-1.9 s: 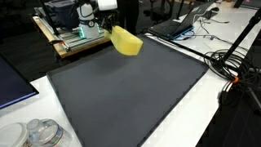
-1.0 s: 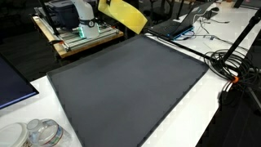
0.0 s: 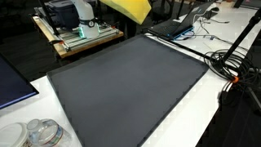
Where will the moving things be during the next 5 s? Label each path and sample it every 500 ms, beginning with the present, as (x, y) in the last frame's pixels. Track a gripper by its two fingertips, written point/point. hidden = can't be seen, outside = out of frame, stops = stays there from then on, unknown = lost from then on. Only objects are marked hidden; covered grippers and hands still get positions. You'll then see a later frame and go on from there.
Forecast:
yellow sponge: (126, 4) (127, 5) (108, 34) (92, 51) (105, 48) (109, 47) stops
gripper: outside outside outside outside outside (112, 4)/(128, 1) (106, 9)/(121, 10) (103, 11)/(117, 12) (95, 18)/(109, 18) (91, 21)/(104, 21) (94, 18)/(107, 19)

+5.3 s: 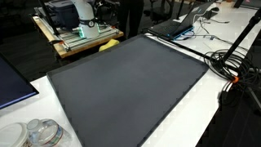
gripper: (97, 14)/(110, 18) (107, 8)/(119, 13) (109, 6)/(121, 12) (112, 6)/(123, 13) (118, 9)/(127, 15) (122, 11)/(130, 17) (122, 12)/(130, 16) (111, 18)/(122, 20) (88, 27)/(102, 27) (86, 28)/(100, 28) (82, 34)/(96, 32)

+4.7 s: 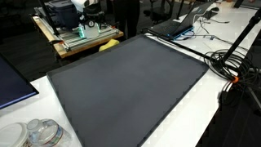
gripper: (85, 29)/(99, 28) (80, 36)/(94, 34) (80, 40)/(91, 34) (83, 41)/(93, 34) (85, 39)/(95, 32) (89, 43)/(97, 35) (91, 46)/(98, 37) (96, 46)/(103, 37) (98, 50)/(106, 42) (98, 53)/(106, 47) (99, 53)/(107, 47)

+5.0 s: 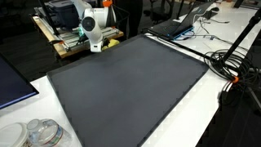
yellow sponge: (109, 47) (110, 47) (111, 46) (112, 46) (110, 43) (106, 33) (107, 23) (114, 19) (126, 19) (131, 24) (133, 30)
gripper: (99, 53)/(107, 47) (101, 52)/(108, 46) (104, 50)/(107, 47) (106, 49)/(106, 48) (104, 46)/(104, 46) (97, 34)/(97, 33) (97, 23)/(97, 22) (103, 16)/(103, 16) (114, 13)/(114, 12) (121, 10)/(121, 9) (123, 4)/(124, 4)

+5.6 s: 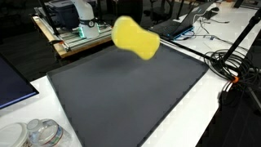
yellow sponge: (135, 38) (114, 60) (107, 67) stops
gripper: (118, 3)/outside (112, 3)/outside (109, 12)/(127, 7) (102, 17)/(120, 13) (98, 17)/(117, 16) (106, 19)/(123, 24) (120, 11)/(134, 22) (138, 23)/(146, 31) (139, 40)/(147, 43) (122, 55)/(137, 52) (107, 72)/(124, 60)

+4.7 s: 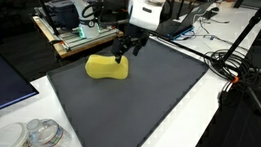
gripper: (118, 61)/(134, 55) (103, 76)/(119, 63) (103, 74)/(117, 59) (89, 66)/(100, 49) (75, 65)/(87, 48) (68, 56)/(84, 40) (68, 46)/(85, 35) (59, 38)/(76, 28) (74, 23)/(90, 15) (80, 21)/(95, 13) (102, 13)/(114, 9)

